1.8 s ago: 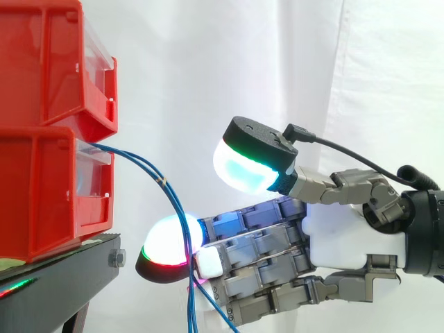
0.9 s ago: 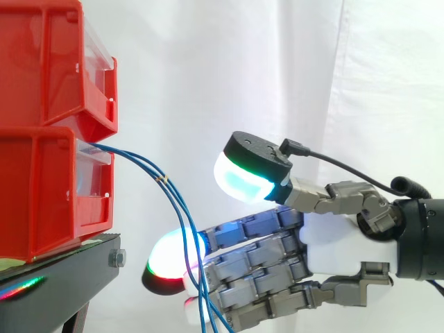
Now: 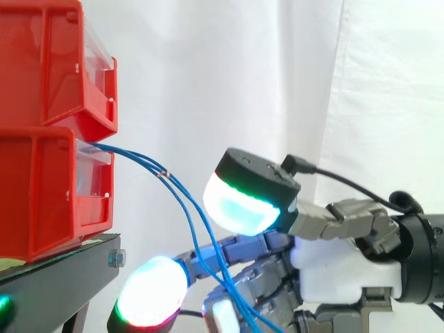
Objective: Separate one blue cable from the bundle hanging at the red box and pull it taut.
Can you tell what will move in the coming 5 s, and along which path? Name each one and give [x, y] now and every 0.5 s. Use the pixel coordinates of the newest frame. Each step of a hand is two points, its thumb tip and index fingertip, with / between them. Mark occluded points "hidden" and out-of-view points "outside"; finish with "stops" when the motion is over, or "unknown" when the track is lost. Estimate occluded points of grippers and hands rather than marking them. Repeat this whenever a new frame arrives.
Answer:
blue cable: [190, 222] [232, 215] [233, 191] [243, 161] [241, 147] [243, 143] [245, 137] [248, 132] [251, 131] [253, 130] [255, 131]
blue cable: [203, 216] [243, 225] [257, 198] [258, 170] [259, 157] [267, 154] [273, 151] [274, 147] [272, 144] [272, 140] [273, 138]
blue cable: [204, 216] [243, 223] [279, 217] [286, 193] [286, 183] [281, 168] [279, 156] [282, 153] [284, 153] [282, 147] [281, 143]
five-fingered robot hand: [212, 201]/[139, 300] [224, 144]/[165, 229] [232, 136]/[192, 207] [228, 119]/[207, 167] [223, 121]/[208, 155] [227, 116]/[213, 150] [228, 108]/[216, 144] [228, 99]/[218, 138] [231, 99]/[221, 135] [232, 97]/[223, 135] [237, 97]/[227, 136]

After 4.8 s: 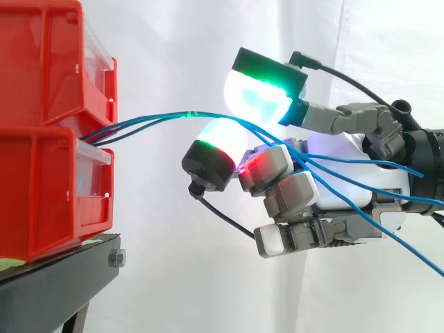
blue cable: [254, 130] [257, 132] [259, 133] [259, 131] [261, 132] [260, 134] [256, 128] [255, 126] [251, 118] [248, 116] [251, 119]
blue cable: [272, 138] [274, 138] [275, 139] [275, 138] [275, 142] [276, 143] [274, 138] [273, 140] [276, 150] [281, 159] [282, 159]
blue cable: [280, 143] [282, 144] [283, 144] [282, 143] [283, 146] [283, 147] [280, 140] [279, 138] [277, 129] [279, 132] [282, 136]
five-fingered robot hand: [232, 96]/[225, 135] [244, 98]/[230, 137] [252, 99]/[234, 138] [245, 97]/[234, 136] [249, 103]/[237, 138] [254, 107]/[238, 139] [241, 98]/[235, 135] [240, 105]/[234, 134] [244, 95]/[234, 128] [236, 90]/[234, 126] [233, 93]/[235, 127]

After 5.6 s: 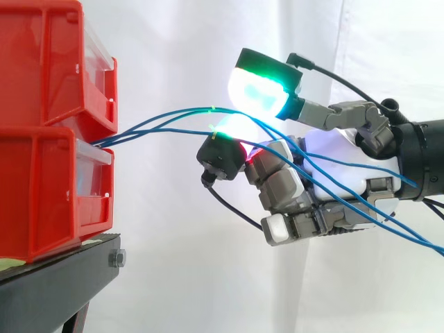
blue cable: [279, 156] [276, 155] [276, 155] [277, 155] [277, 156] [277, 156] [270, 161] [233, 183] [195, 205] [192, 211] [201, 210]
blue cable: [282, 136] [281, 133] [281, 137] [286, 142] [287, 143] [289, 144] [289, 145] [286, 143] [283, 141] [280, 140] [283, 148]
five-fingered robot hand: [237, 92]/[236, 128] [250, 109]/[236, 128] [239, 93]/[236, 129] [242, 99]/[236, 130] [240, 98]/[236, 130] [238, 96]/[236, 130] [236, 95]/[236, 130] [238, 94]/[238, 129] [241, 93]/[239, 129] stops

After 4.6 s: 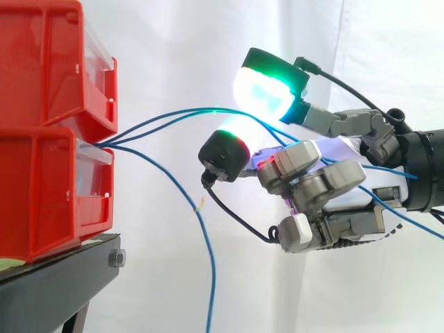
blue cable: [258, 120] [257, 120] [255, 121] [254, 125] [255, 124] [255, 125] [255, 127] [255, 129] stops
blue cable: [279, 140] [284, 150] [296, 165] [286, 157] [285, 160] [287, 164] [287, 164] [287, 165] [287, 166] [287, 164] [287, 161]
five-fingered robot hand: [241, 92]/[240, 129] [242, 92]/[238, 129] [256, 116]/[239, 133] [247, 107]/[239, 134] [251, 103]/[239, 134] [244, 103]/[238, 135] [237, 100]/[237, 137] [238, 102]/[236, 138] [239, 109]/[236, 139] stops

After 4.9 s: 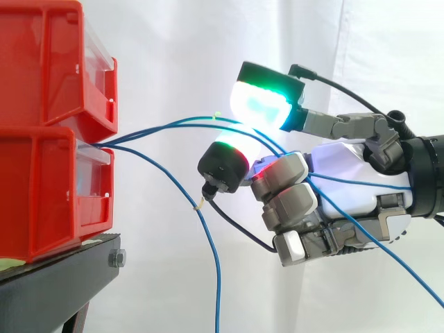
blue cable: [257, 132] [258, 131] [260, 134] [260, 142] [260, 144] [263, 147] [274, 151] [283, 142] [285, 133] [283, 138] [284, 139]
blue cable: [198, 210] [198, 211] [198, 211] [198, 211] [198, 211] [198, 211] [199, 211] [187, 215] [187, 214] [196, 212] [193, 214]
blue cable: [287, 162] [286, 159] [287, 160] [290, 169] [290, 169] [286, 173] [284, 170] [240, 187] [192, 213] [192, 214] [189, 216]
five-fingered robot hand: [239, 107]/[238, 139] [236, 104]/[239, 139] [234, 108]/[240, 143] [237, 111]/[239, 151] [239, 114]/[238, 152] [239, 120]/[238, 152] [245, 122]/[245, 153] [277, 124]/[277, 153] [310, 129]/[309, 156] [304, 135]/[304, 161] [303, 136]/[304, 162]

